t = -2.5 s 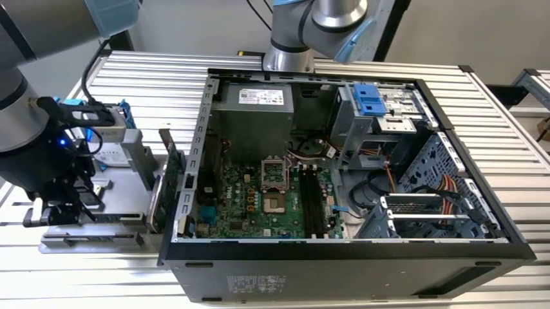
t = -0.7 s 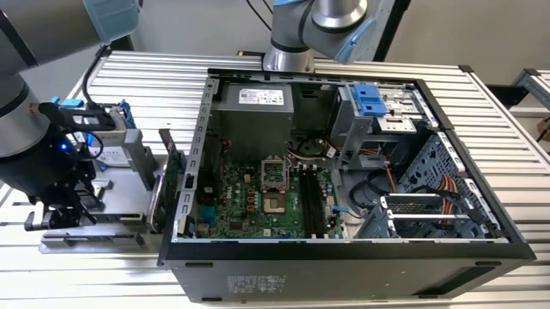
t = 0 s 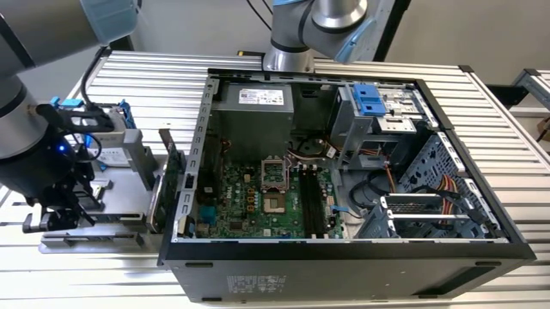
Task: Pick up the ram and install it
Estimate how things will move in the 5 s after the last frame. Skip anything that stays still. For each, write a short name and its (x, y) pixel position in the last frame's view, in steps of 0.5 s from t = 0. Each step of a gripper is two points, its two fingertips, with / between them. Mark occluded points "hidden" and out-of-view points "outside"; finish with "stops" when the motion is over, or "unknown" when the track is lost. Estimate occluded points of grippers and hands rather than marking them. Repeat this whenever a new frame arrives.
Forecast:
gripper: (94, 187)/(77, 239) (93, 188)/(76, 240) (92, 189)/(75, 241) (91, 190)/(74, 243) (89, 194)/(72, 248) stops

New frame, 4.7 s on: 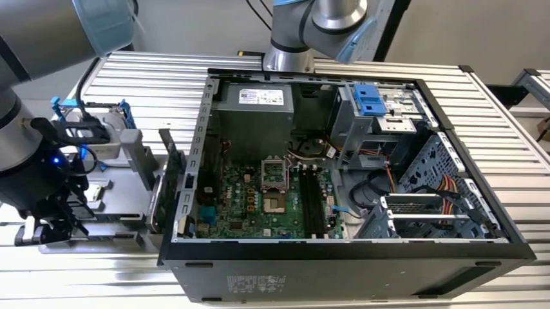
gripper: (88, 196)/(70, 250) (88, 197)/(70, 251) (88, 198)/(71, 252) (88, 198)/(71, 252) (89, 200)/(71, 253) (90, 202)/(73, 256) (91, 204)/(75, 257) stops

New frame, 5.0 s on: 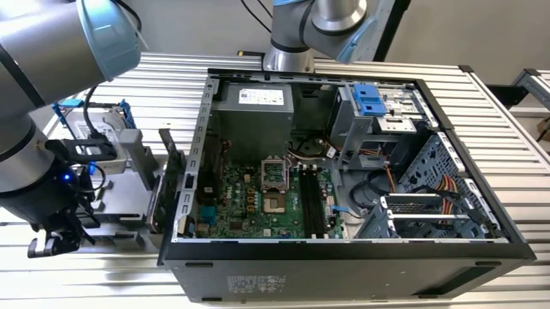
gripper: (94, 207)/(78, 260) (95, 208)/(79, 261) (95, 209)/(79, 261) (95, 208)/(79, 260) (96, 207)/(79, 259) (96, 207)/(79, 259) (91, 235)/(91, 235) stops

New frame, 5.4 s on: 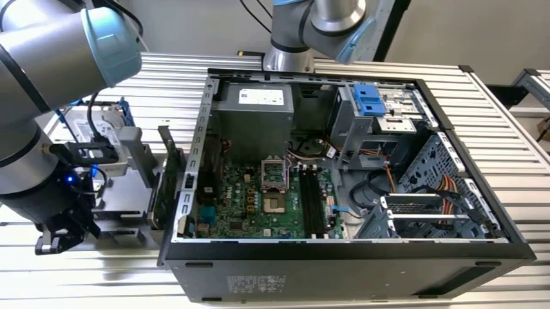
RAM stick: (91, 234) (90, 234) (88, 233) (86, 230) (84, 228) (83, 227) (81, 225) (80, 223) (77, 221) (75, 218) (73, 216)
gripper: (91, 235)/(91, 235) (90, 234)/(90, 234) (88, 232)/(88, 232) (86, 229)/(86, 229) (84, 227)/(84, 227) (82, 225)/(82, 225) (80, 223)/(80, 223) (78, 220)/(78, 220) (76, 218)/(76, 218) (74, 216)/(74, 216) (72, 214)/(72, 214)

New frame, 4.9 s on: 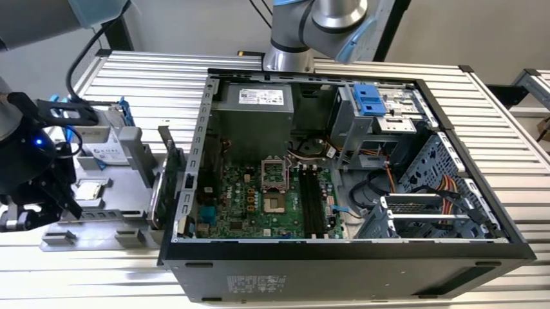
RAM stick: (74, 216) (72, 214) (69, 211) (66, 207) (63, 203) (60, 200) (57, 197) (55, 194) stops
gripper: (72, 215)/(72, 215) (71, 213)/(71, 213) (69, 211)/(69, 211) (67, 208)/(67, 208) (64, 206)/(64, 206) (57, 198)/(57, 198) (54, 195)/(54, 195) (52, 192)/(52, 192) stops

